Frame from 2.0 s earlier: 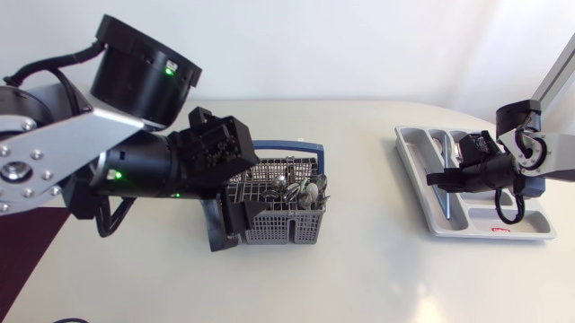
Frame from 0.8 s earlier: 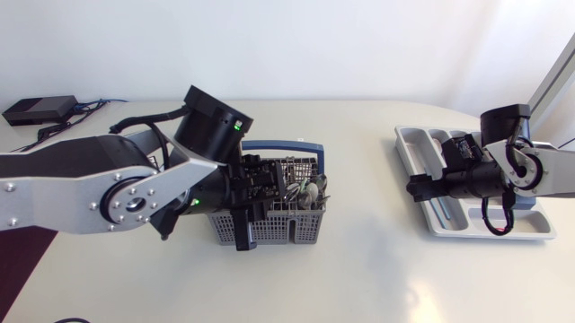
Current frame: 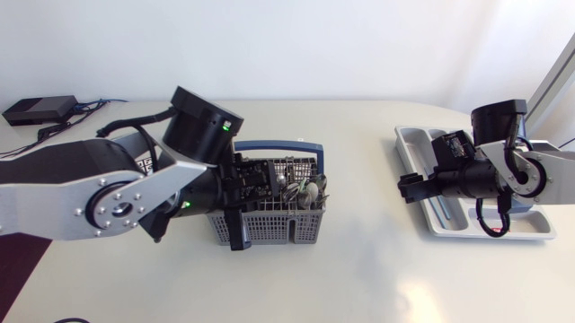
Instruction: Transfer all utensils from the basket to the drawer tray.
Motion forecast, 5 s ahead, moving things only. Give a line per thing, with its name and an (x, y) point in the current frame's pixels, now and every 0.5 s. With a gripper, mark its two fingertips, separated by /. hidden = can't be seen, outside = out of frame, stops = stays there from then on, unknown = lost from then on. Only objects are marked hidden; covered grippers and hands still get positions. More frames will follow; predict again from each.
metal teaspoon: (281, 196) (273, 189) (262, 164) (274, 160) (289, 159) (298, 160) (298, 161) (328, 165) (396, 178) (446, 198) (472, 212)
robot's left gripper: (268, 187)/(268, 187) (260, 173)/(260, 173) (249, 143)/(249, 143) (253, 136)/(253, 136) (279, 142)/(279, 142) (281, 137)/(281, 137) (281, 138)/(282, 138) (258, 70)/(292, 76) (254, 108)/(283, 145) (262, 149)/(279, 195) (263, 159)/(275, 207)
robot's right gripper: (397, 188)/(429, 180) (392, 188)/(425, 179) (385, 175)/(420, 161) (360, 183)/(395, 160) (299, 178)/(335, 146) (281, 167)/(303, 145) (290, 158)/(292, 156) (305, 175)/(305, 175) (394, 167)/(394, 167) (446, 210)/(446, 210) (489, 226)/(489, 226)

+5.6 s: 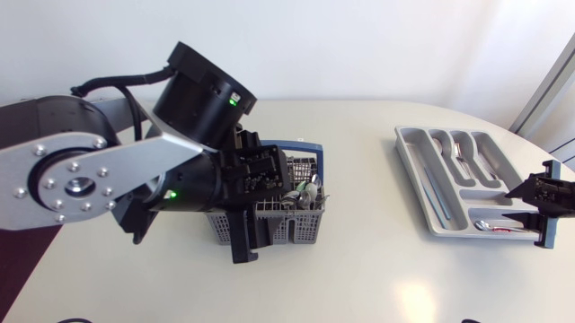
metal teaspoon: (289, 205) hidden hidden hidden (284, 199) (276, 173) (286, 151) (296, 145) (296, 150) (349, 155) (430, 181)
robot's left gripper: (275, 170)/(282, 220) (295, 182)/(298, 214) (288, 196)/(288, 200) (286, 193)/(286, 194) (279, 194)/(279, 194) (272, 158)/(272, 158) (280, 131)/(280, 131) (283, 129)/(283, 129) (278, 123)/(288, 127) (238, 63)/(274, 74) (278, 139)/(308, 176)
robot's right gripper: (500, 219)/(503, 200) (467, 240)/(473, 204) (434, 245)/(443, 204) (372, 252)/(384, 209) (334, 240)/(352, 198) (306, 228)/(331, 189) (286, 183)/(316, 146) (286, 153)/(299, 140) (288, 149)/(289, 147) (336, 158)/(337, 156) (423, 198)/(423, 197)

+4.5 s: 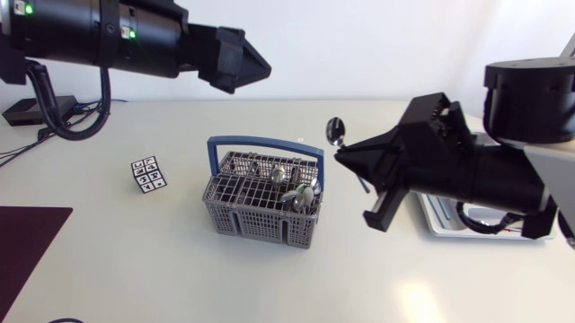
metal teaspoon: (349, 155) (430, 181) (496, 211) (506, 218) (502, 224) (502, 224) (502, 224) hidden hidden (502, 224) (502, 224)
metal teaspoon: (313, 196) (313, 196) (313, 196) (313, 196) hidden hidden hidden hidden (312, 154) (319, 154) (322, 152)
robot's left gripper: (238, 63)/(274, 74) (278, 139)/(308, 176) (297, 174)/(322, 212) (299, 177)/(323, 214) (303, 189)/(324, 226) (312, 197)/(323, 217) (317, 200)/(318, 201) (317, 166)/(317, 166) (310, 131)/(310, 131) stops
robot's right gripper: (336, 158)/(337, 156) (423, 198)/(423, 197) (477, 215)/(477, 214) (494, 224)/(494, 220) (495, 219)/(499, 199) (467, 226)/(475, 200) (446, 232)/(454, 205) (432, 239)/(439, 211) (390, 208)/(405, 178) (323, 168)/(345, 144) (312, 152)/(318, 146)

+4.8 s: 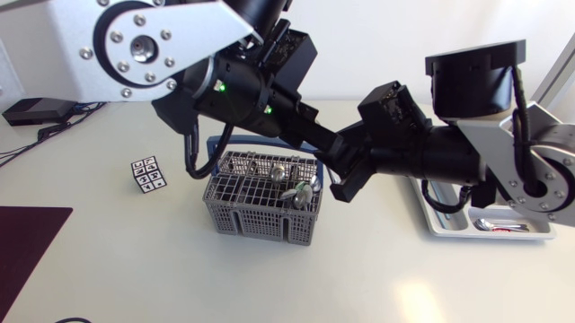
metal teaspoon: (322, 153) (322, 151) (368, 176) (415, 201) (453, 215) (484, 221) (503, 225) (503, 226) hidden hidden hidden
robot's left gripper: (315, 130)/(315, 130) (314, 130)/(314, 130) (290, 88)/(326, 102) (256, 106)/(293, 137) (256, 154)/(284, 191) (253, 163)/(280, 199) (263, 175)/(288, 212) (283, 180)/(300, 208) (285, 183)/(297, 202) (292, 190)/(297, 198) (293, 188)/(293, 189)
robot's right gripper: (313, 155)/(327, 141) (312, 152)/(313, 151) (317, 165)/(317, 165) (390, 187)/(390, 186) (462, 208)/(462, 207) (495, 217)/(495, 217) (504, 225)/(505, 204) (470, 224)/(477, 196) (441, 233)/(446, 203) (418, 230)/(424, 198) (411, 236)/(416, 203)

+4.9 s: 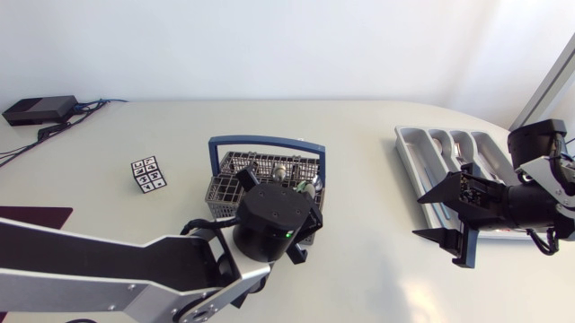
metal teaspoon: hidden hidden hidden (293, 131) (298, 136) (299, 136) (323, 151) (390, 181) (473, 208) (503, 214) (504, 223)
robot's left gripper: (293, 188)/(294, 190) (290, 173)/(290, 173) (284, 133)/(284, 133) (288, 98)/(288, 98) (290, 101)/(290, 101) (289, 101)/(289, 101) (263, 69)/(303, 87) (222, 74)/(268, 103) (221, 131)/(258, 165) (212, 145)/(247, 178) (182, 150)/(217, 180)
robot's right gripper: (412, 236)/(417, 204) (403, 239)/(408, 206) (394, 237)/(401, 203) (349, 187)/(367, 155) (292, 138)/(311, 123) (286, 141)/(291, 138) (291, 152)/(291, 152) (385, 180)/(385, 180) (464, 215)/(464, 215) (495, 217)/(495, 216) (499, 227)/(499, 208)

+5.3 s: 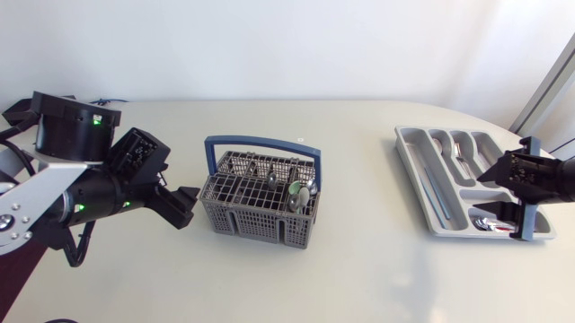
grey cutlery basket with blue handle: (261, 195) (265, 195) (271, 195) (271, 194) (272, 193) (272, 193) (273, 190) (273, 189) (275, 189) (279, 189) (283, 189)
metal teaspoon: (272, 188) (276, 188) (283, 189) (284, 189) (286, 189) (287, 188) (287, 186) (287, 185) (285, 184) (289, 182) (295, 180)
robot's left gripper: (167, 165)/(201, 191) (171, 173)/(202, 196) (186, 180)/(214, 205) (184, 174)/(213, 202) (213, 171)/(240, 204) (230, 178)/(254, 210) (240, 170)/(265, 201) (242, 171)/(266, 202) (246, 173)/(270, 205) (248, 177)/(271, 208) (249, 178)/(272, 210)
robot's right gripper: (471, 210)/(475, 183) (367, 215)/(374, 189) (330, 198)/(341, 179) (327, 161)/(344, 143) (288, 173)/(307, 162) (280, 179)/(298, 170) (278, 178)/(294, 171) (283, 177)/(290, 174) (285, 178)/(285, 178) (288, 173)/(288, 173) (295, 165)/(295, 165)

